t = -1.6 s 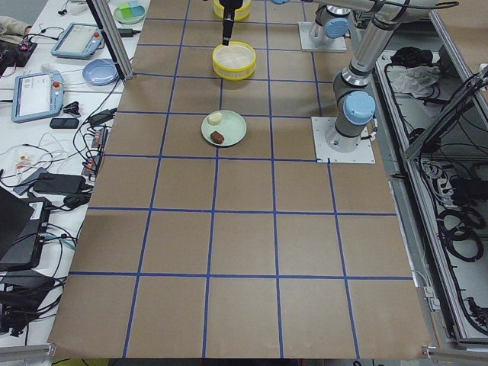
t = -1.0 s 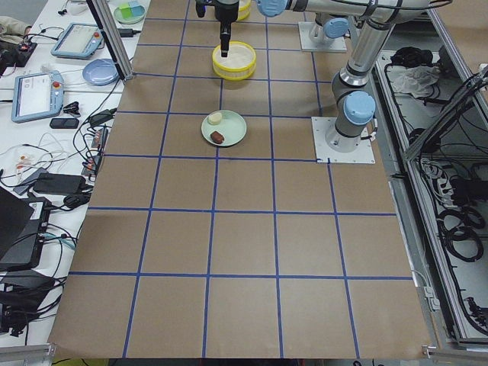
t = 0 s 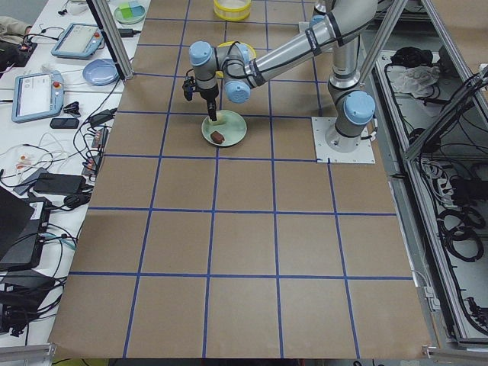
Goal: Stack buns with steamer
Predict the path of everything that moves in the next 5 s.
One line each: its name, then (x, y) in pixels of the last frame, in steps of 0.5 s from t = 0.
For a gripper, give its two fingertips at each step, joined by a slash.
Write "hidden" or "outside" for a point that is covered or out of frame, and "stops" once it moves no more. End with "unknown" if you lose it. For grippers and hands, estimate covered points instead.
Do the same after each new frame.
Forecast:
pale white bun: (215, 118) (215, 118) (215, 118) (212, 116) (220, 94) (229, 69) (233, 61) (235, 62) (235, 63) (235, 63) hidden
yellow steamer tier: (232, 8) (232, 8) (232, 8) (232, 8) (232, 8) (232, 8) (232, 5) (232, 1) hidden hidden (232, 25)
robot's left gripper: (215, 121)/(214, 105) (216, 124)/(214, 109) (214, 124)/(212, 113) (211, 118)/(211, 117) (209, 94)/(209, 93) (223, 66)/(223, 65) (235, 60)/(235, 59) (234, 61)/(232, 53) (230, 54)/(227, 41) (216, 59)/(215, 45) (208, 94)/(208, 79)
robot's right gripper: outside outside outside outside outside outside outside outside outside outside (231, 14)/(231, 13)

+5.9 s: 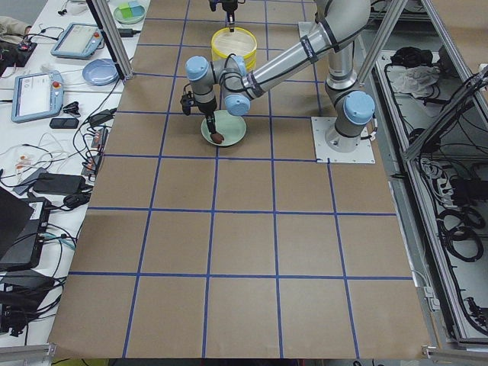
brown bun: (217, 137) (217, 137) (215, 135) (210, 120) (205, 101) (214, 72) (223, 43) (225, 41) stops
robot's left gripper: (215, 134)/(213, 119) (218, 139)/(216, 125) (215, 137)/(215, 132) (206, 127)/(206, 126) (205, 101)/(205, 99) (211, 60)/(211, 59) (223, 40)/(223, 39) (227, 43)/(227, 41) (231, 50)/(228, 39) (224, 48)/(221, 34) (214, 58)/(213, 43)
robot's right gripper: (233, 33)/(233, 32) (232, 35)/(232, 34) (232, 36)/(232, 35) (229, 35)/(228, 26) (219, 10)/outside outside outside outside stops

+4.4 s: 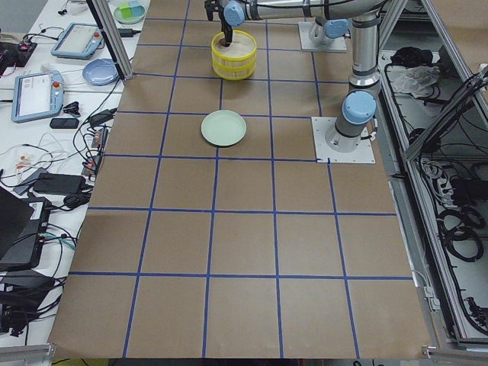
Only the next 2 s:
robot's left gripper: (227, 47)/(223, 34) (215, 57)/(214, 42) (215, 50)/(214, 35) (221, 44)/(221, 30) (227, 47)/(227, 33)

